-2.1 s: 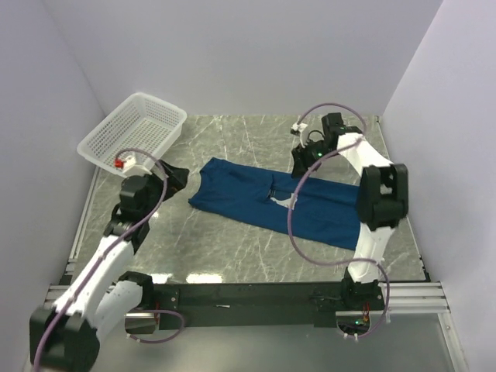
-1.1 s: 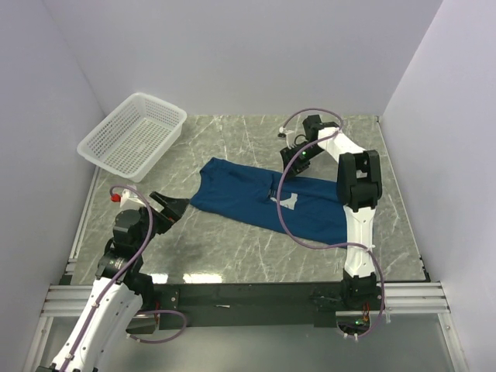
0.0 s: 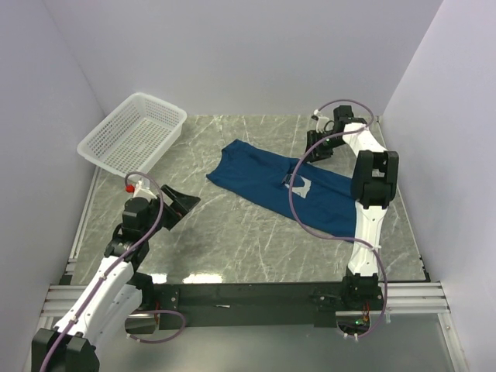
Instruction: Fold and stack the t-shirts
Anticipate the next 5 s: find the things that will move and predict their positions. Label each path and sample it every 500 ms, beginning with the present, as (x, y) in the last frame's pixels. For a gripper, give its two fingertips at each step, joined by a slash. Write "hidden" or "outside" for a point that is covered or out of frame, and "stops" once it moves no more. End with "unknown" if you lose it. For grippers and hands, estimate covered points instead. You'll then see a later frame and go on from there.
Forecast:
robot's right gripper: (302, 162)/(308, 162) (285, 156)/(290, 156) (287, 158)/(292, 158) (284, 160)/(289, 161) (286, 160)/(286, 160) (277, 167)/(277, 167) (271, 180)/(271, 180) (268, 176)/(272, 172) (255, 177)/(260, 171) stops

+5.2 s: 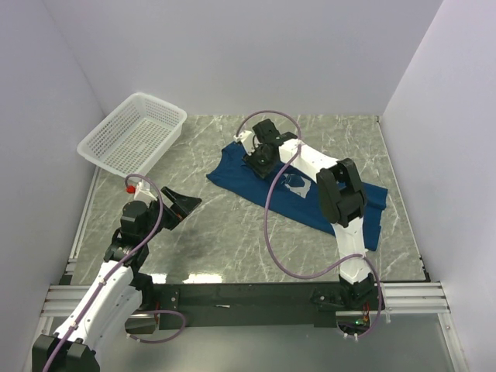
robot's left gripper: (188, 211)/(200, 199) (188, 211)/(200, 199) (188, 211)/(200, 199) (187, 211)/(200, 199) (187, 211)/(200, 199) (188, 211)/(200, 200) (188, 211)/(200, 200) (188, 211)/(200, 199) (188, 211)/(200, 199) (215, 215)/(228, 202) (225, 187)/(230, 183)
robot's right gripper: (257, 177)/(262, 171) (258, 181)/(263, 174) (260, 178)/(262, 176) (262, 172)/(263, 170) (268, 161)/(268, 161) (271, 157)/(271, 157) (277, 153)/(277, 153) (280, 155)/(280, 155) (291, 156)/(292, 155) (305, 182)/(308, 178) (302, 189)/(305, 184)

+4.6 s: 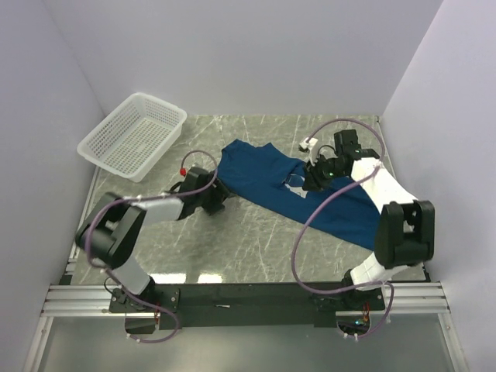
dark blue t-shirt: (298, 192) (298, 192) (285, 186) (284, 186) (277, 192) (269, 204) (263, 212) (263, 212) (264, 212) (269, 209) (274, 205)
robot's left gripper: (223, 205)/(235, 193) (224, 184)/(226, 182) (211, 158)/(222, 152) (190, 138)/(211, 131) (172, 186)/(191, 176) (182, 205)/(198, 194) (191, 213)/(207, 201) (193, 213)/(208, 202) stops
robot's right gripper: (303, 188)/(306, 183) (303, 191)/(306, 185) (305, 195)/(308, 188) (290, 234)/(292, 225) (284, 224)/(284, 224) (234, 241)/(235, 233) (285, 175)/(298, 172) (272, 168)/(283, 172) (272, 173)/(273, 174) (285, 171)/(285, 171) (304, 160)/(309, 164)

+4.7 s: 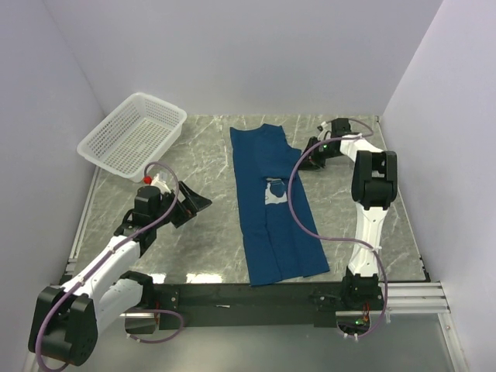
robot's left gripper: (195, 213)/(210, 201) (197, 211)/(211, 199) (197, 210)/(211, 199) (197, 210)/(211, 198) (197, 209)/(211, 198) (197, 209)/(211, 198) (197, 209)/(211, 198) (197, 209)/(211, 198) (198, 210)/(212, 199) (240, 252)/(258, 256) (243, 291)/(261, 295)
robot's right gripper: (295, 166)/(298, 168) (302, 152)/(307, 156) (295, 153)/(299, 156) (297, 156)/(297, 156) (300, 149)/(300, 149) (289, 151)/(289, 151) (287, 148)/(287, 148) (257, 160)/(260, 159) (267, 172)/(271, 168) (309, 239)/(304, 215) (318, 268)/(309, 248)

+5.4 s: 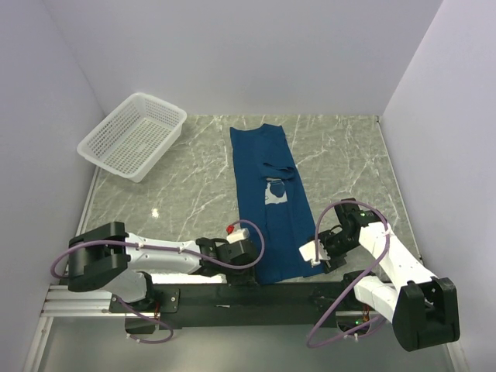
dark blue t-shirt: (274, 205) (274, 205) (274, 205) (273, 201) (271, 193) (269, 185) (269, 181) (268, 176) stops
robot's left gripper: (248, 284)/(259, 283) (256, 280)/(257, 280) (256, 279)/(256, 279) (257, 276)/(257, 276) (254, 249)/(254, 249) (249, 212)/(249, 212) (246, 191)/(246, 191) (244, 180)/(245, 180) (243, 176)/(243, 176) (235, 166)/(245, 161) (228, 177)/(239, 172)
robot's right gripper: (322, 266)/(313, 249) (326, 268)/(316, 252) (328, 270)/(320, 259) (321, 267)/(320, 266) (309, 236)/(309, 236) (298, 207)/(298, 207) (295, 185)/(295, 185) (293, 172)/(293, 172) (292, 167)/(292, 167) (291, 165)/(301, 153) (298, 191)/(300, 176)

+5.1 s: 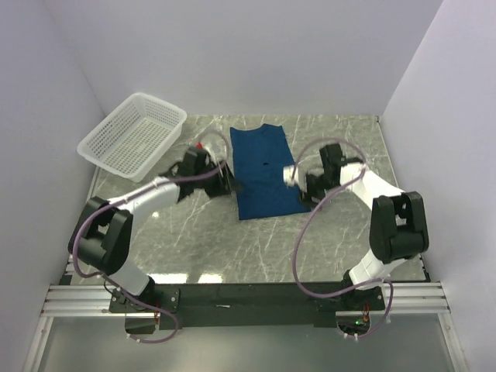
dark blue t-shirt: (267, 173) (267, 173) (267, 173) (268, 176) (270, 187) (268, 192) (267, 179) (266, 173) (266, 167) (265, 162) (266, 154)
robot's left gripper: (231, 193)/(242, 189) (234, 222)/(246, 215) (241, 215)/(244, 213) (244, 214)/(244, 214) (248, 239)/(248, 239) (248, 214)/(248, 214) (237, 175)/(237, 175) (236, 159)/(236, 159) (236, 149)/(236, 149) (236, 145)/(236, 145) (235, 139)/(236, 137)
robot's right gripper: (302, 207)/(301, 191) (305, 216)/(303, 199) (307, 219)/(302, 205) (302, 208)/(302, 208) (309, 229)/(309, 229) (302, 202)/(302, 202) (290, 163)/(290, 163) (287, 148)/(287, 148) (287, 142)/(287, 142) (287, 136)/(287, 136) (285, 130)/(288, 127)

